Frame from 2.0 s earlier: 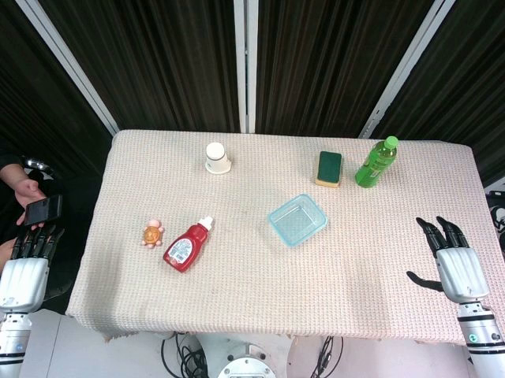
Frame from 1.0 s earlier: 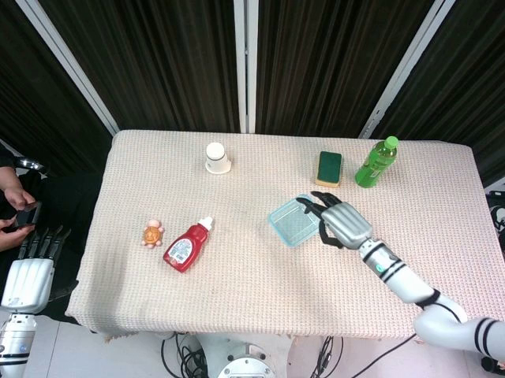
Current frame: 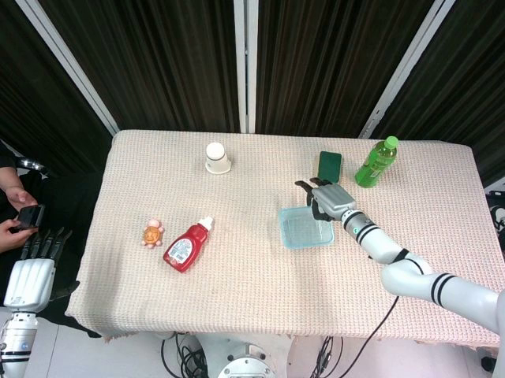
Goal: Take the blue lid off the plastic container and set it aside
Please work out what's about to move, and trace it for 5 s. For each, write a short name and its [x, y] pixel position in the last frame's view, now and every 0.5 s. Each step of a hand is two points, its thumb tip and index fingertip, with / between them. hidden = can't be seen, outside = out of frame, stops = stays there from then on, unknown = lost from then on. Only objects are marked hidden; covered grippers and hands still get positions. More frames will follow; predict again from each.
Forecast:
blue plastic lid: [305, 227] [312, 245] [312, 245] [304, 244] [263, 244] [260, 238] [260, 229] [264, 235] [265, 236] [266, 236] [272, 243]
clear plastic container: [305, 229] [311, 246] [311, 246] [303, 246] [263, 246] [260, 240] [261, 233] [264, 237] [265, 239] [266, 239] [272, 244]
left robot hand: [79, 282]/[72, 231] [84, 280]/[78, 229] [87, 280]/[80, 228] [84, 282]/[76, 230] [82, 283]/[74, 232] [82, 280]/[74, 228] [84, 279]/[77, 228] [83, 280]/[75, 230] [84, 281]/[77, 230] [84, 282]/[77, 232] [114, 278]/[120, 228]
right robot hand: [312, 202]/[295, 183] [340, 234]/[320, 214] [362, 248]/[357, 202] [331, 252]/[312, 206] [269, 267]/[243, 225] [263, 260]/[243, 213] [261, 248]/[244, 210] [245, 261]/[226, 214] [260, 225]/[241, 199] [270, 220]/[253, 197] [298, 227]/[285, 198]

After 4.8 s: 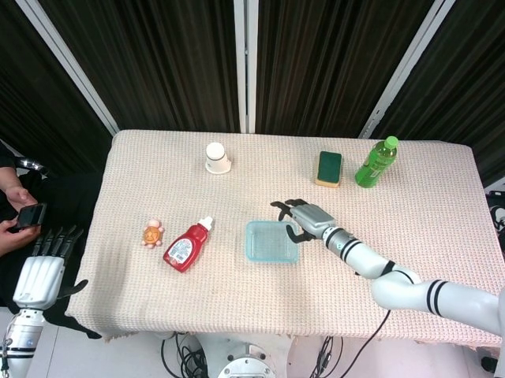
blue plastic lid: [271, 242] [274, 244] [274, 244] [274, 244] [274, 244] [274, 244] [267, 237] [259, 232] [256, 231] stops
clear plastic container: [271, 243] [274, 246] [274, 246] [274, 246] [274, 246] [274, 246] [267, 239] [259, 235] [256, 234] stops
left robot hand: [88, 280]/[83, 230] [155, 273]/[176, 224] [227, 275]/[268, 238] [247, 267]/[280, 226] [247, 262]/[276, 219] [250, 263]/[279, 220] [246, 257]/[269, 213] [240, 253]/[258, 207] [237, 252]/[256, 207] stops
right robot hand: [287, 226]/[271, 204] [314, 229]/[306, 190] [356, 233]/[355, 187] [351, 236]/[349, 191] [350, 239]/[347, 195] [350, 241]/[347, 197] [322, 265]/[310, 232] [293, 266]/[278, 238] [282, 262]/[266, 237] [276, 258]/[261, 236] [274, 256]/[260, 234]

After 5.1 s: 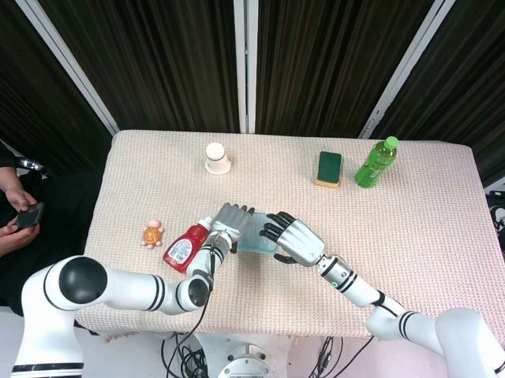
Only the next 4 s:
blue plastic lid: [253, 231] [252, 232] [252, 232] [252, 232] [252, 232] [252, 230] [254, 225] [286, 205] [309, 211]
left robot hand: [234, 253]/[254, 208] [232, 253]/[252, 209] [232, 253]/[252, 209] [233, 253]/[254, 210] [234, 256]/[258, 211] [227, 251]/[250, 204] [206, 247]/[226, 198] [168, 234]/[178, 182] [134, 226]/[133, 171]
right robot hand: [274, 255]/[260, 233] [272, 254]/[260, 233] [271, 253]/[260, 232] [269, 251]/[262, 235] [266, 246]/[262, 239] [266, 245]/[264, 239] [269, 237]/[267, 231] [300, 216]/[299, 208] [320, 220]/[316, 206]

